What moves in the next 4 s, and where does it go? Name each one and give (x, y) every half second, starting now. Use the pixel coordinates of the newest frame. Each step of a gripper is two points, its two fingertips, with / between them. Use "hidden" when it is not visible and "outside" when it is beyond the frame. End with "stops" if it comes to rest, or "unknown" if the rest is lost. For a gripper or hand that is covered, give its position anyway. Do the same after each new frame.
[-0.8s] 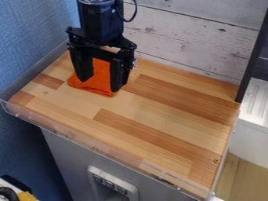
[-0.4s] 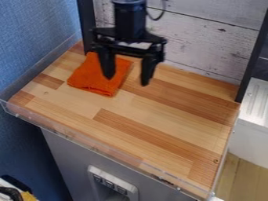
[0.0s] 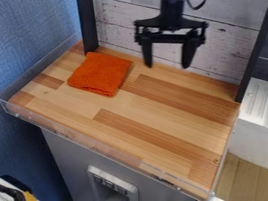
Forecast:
black robot gripper: (149, 68)/(185, 68) (172, 60)/(204, 58) (195, 53)/(223, 47) (206, 59)/(229, 53) (209, 74)/(224, 70) (212, 89)/(220, 87) (211, 103)/(215, 102) (204, 111)/(208, 111) (198, 116)/(201, 116)

